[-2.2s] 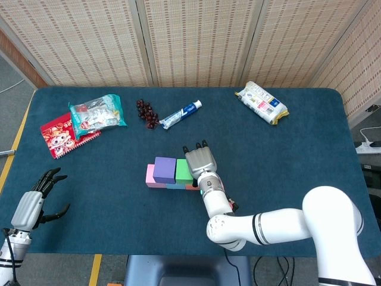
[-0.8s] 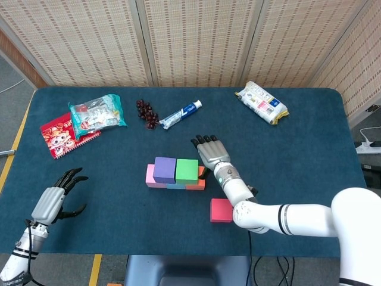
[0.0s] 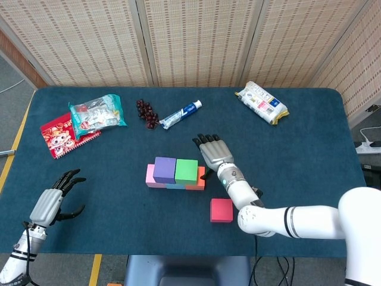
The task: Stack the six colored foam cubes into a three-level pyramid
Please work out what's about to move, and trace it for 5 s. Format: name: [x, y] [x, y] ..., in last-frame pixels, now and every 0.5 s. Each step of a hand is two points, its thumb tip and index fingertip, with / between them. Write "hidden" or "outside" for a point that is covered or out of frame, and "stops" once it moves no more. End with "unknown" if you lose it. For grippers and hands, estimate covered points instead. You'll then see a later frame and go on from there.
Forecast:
red foam cube: [221, 210] [221, 210] [221, 210] [221, 210] [223, 207] [212, 191] [191, 169] [176, 162] stops
right robot hand: [201, 178]/[193, 139] [225, 202]/[212, 160] [232, 222]/[219, 183] [229, 225]/[217, 192] [228, 221]/[220, 192] [217, 205]/[210, 174] [196, 183]/[190, 150] [179, 174]/[175, 144] stops

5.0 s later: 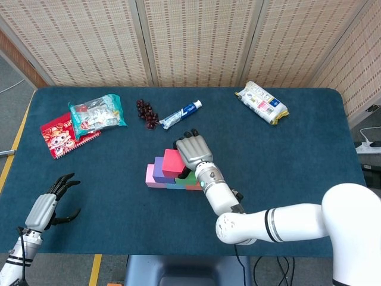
left robot hand: [80, 209]/[80, 182] [80, 208]/[80, 182] [82, 208]/[82, 181] [89, 205]/[90, 176] [105, 200]/[111, 169] [121, 202]/[131, 171] [131, 205]/[142, 175] [138, 204]/[150, 175] [141, 204]/[152, 175] [143, 204]/[153, 175] [144, 204]/[154, 175]
right robot hand: [179, 177]/[174, 146] [179, 177]/[174, 146] [180, 179]/[172, 143] [184, 178]/[175, 136] [202, 173]/[198, 131] [207, 173]/[206, 135] [202, 174]/[201, 136] [200, 173]/[199, 136] stops

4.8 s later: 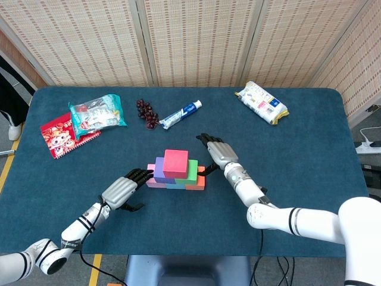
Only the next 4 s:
left robot hand: [144, 204]/[154, 175] [145, 204]/[154, 175] [142, 204]/[154, 175] [131, 207]/[141, 177] [129, 208]/[139, 178] [137, 207]/[146, 178] [139, 207]/[148, 178] [132, 205]/[141, 176] [106, 196]/[110, 165]
right robot hand: [198, 173]/[196, 137] [198, 173]/[196, 137] [201, 174]/[200, 137] [213, 177]/[210, 141] [213, 179]/[210, 144] [206, 178]/[203, 143] [206, 178]/[202, 143] [212, 178]/[209, 143] [234, 173]/[233, 135]

